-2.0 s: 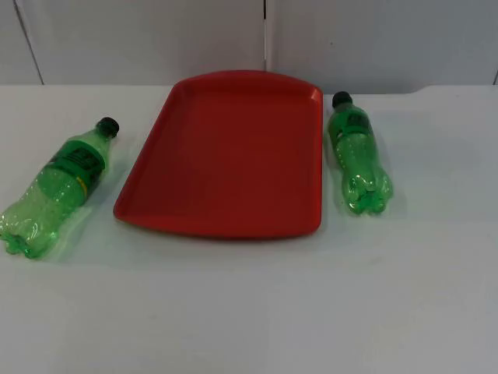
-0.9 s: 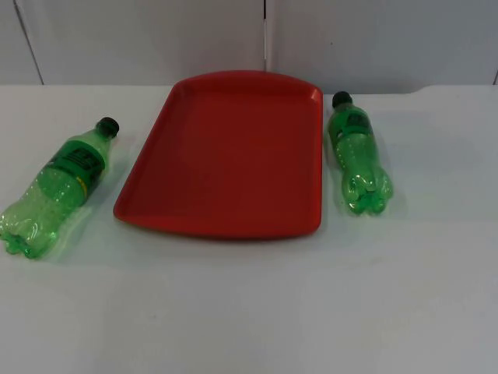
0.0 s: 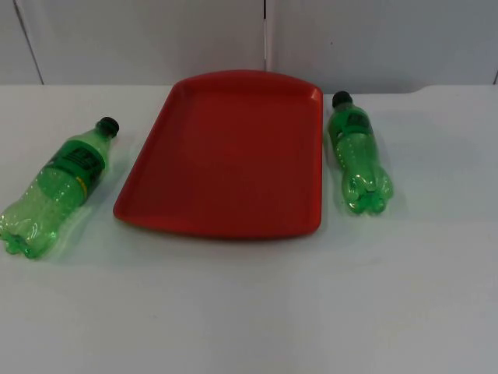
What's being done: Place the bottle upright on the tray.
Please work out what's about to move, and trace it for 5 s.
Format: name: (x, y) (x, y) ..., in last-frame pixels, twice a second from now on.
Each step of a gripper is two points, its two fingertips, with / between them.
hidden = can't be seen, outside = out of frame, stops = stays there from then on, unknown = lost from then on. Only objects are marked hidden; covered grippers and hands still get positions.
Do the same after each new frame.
green plastic bottle: (59, 189) (59, 189) (59, 189) (59, 189) (59, 189) (59, 189) (59, 189) (59, 189) (59, 189) (54, 189) (57, 93)
left gripper: outside outside outside (15, 78)/(93, 78) (30, 107)/(104, 110) (43, 141)/(113, 146) (46, 155)/(115, 162) (48, 164)/(116, 173) (49, 173)/(117, 185) (58, 171)/(98, 185) (59, 69)/(107, 81)

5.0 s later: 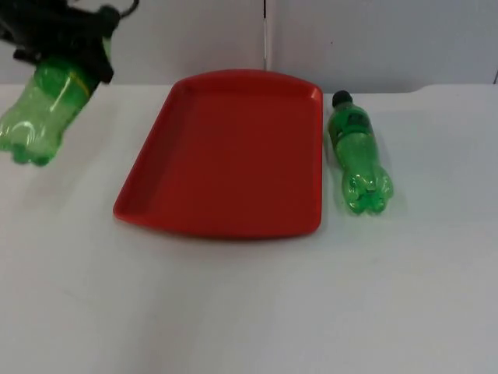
green plastic bottle: (57, 93) hidden hidden hidden hidden hidden hidden (146, 13) (186, 25) (177, 8) hidden

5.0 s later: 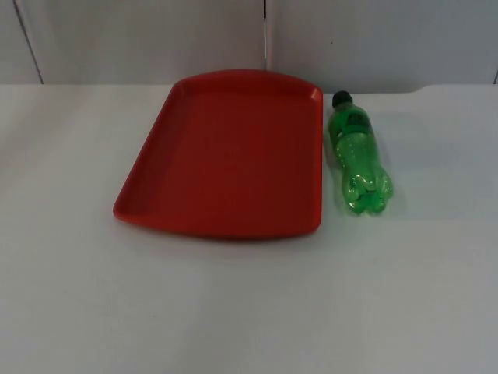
green plastic bottle: hidden hidden (133, 30) (156, 24) (184, 34) (199, 49) (202, 62) (202, 63) (210, 63) (206, 63) (203, 63)
left gripper: outside outside outside outside (173, 2)/(215, 2) (175, 12)/(218, 12) (177, 29)/(223, 29) (173, 31)/(230, 32) (178, 35)/(251, 51) (171, 40)/(245, 52) (159, 41)/(236, 51)

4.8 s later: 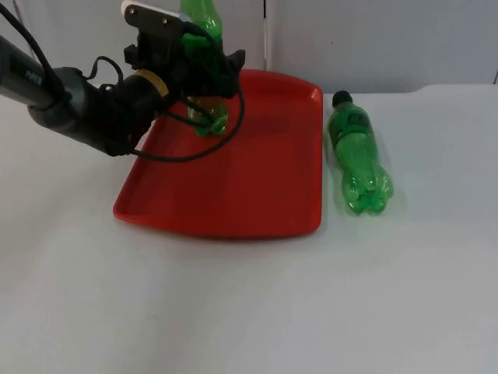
left gripper: (167, 44)/(242, 53) (148, 38)/(228, 49) (119, 25)/(210, 37) outside outside outside outside outside outside outside outside

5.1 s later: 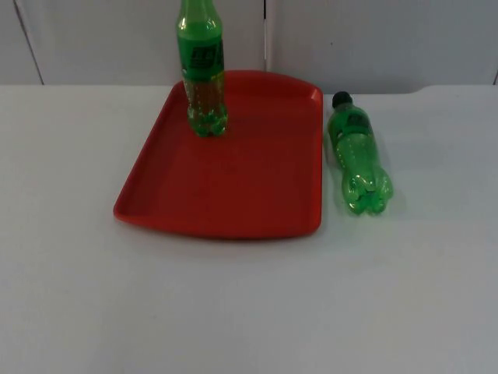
right gripper: outside outside outside outside outside outside outside outside outside (409, 66)/(465, 78) (330, 118)/(398, 129)

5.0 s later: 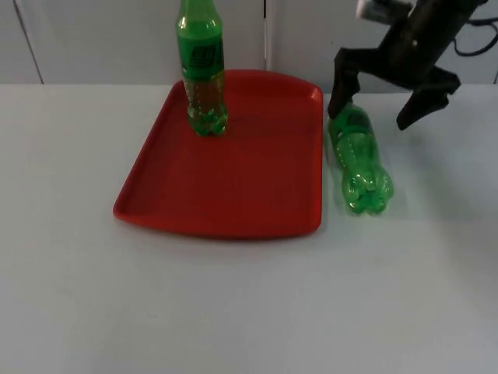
green plastic bottle: (358, 154) (357, 154) (355, 154) (354, 133) (371, 50) (391, 12) hidden hidden hidden hidden (317, 28)
right gripper: (331, 116)/(400, 127) (317, 134)/(379, 150) (319, 132)/(369, 142) (328, 112)/(365, 116) (336, 31)/(376, 34) outside outside outside outside outside outside

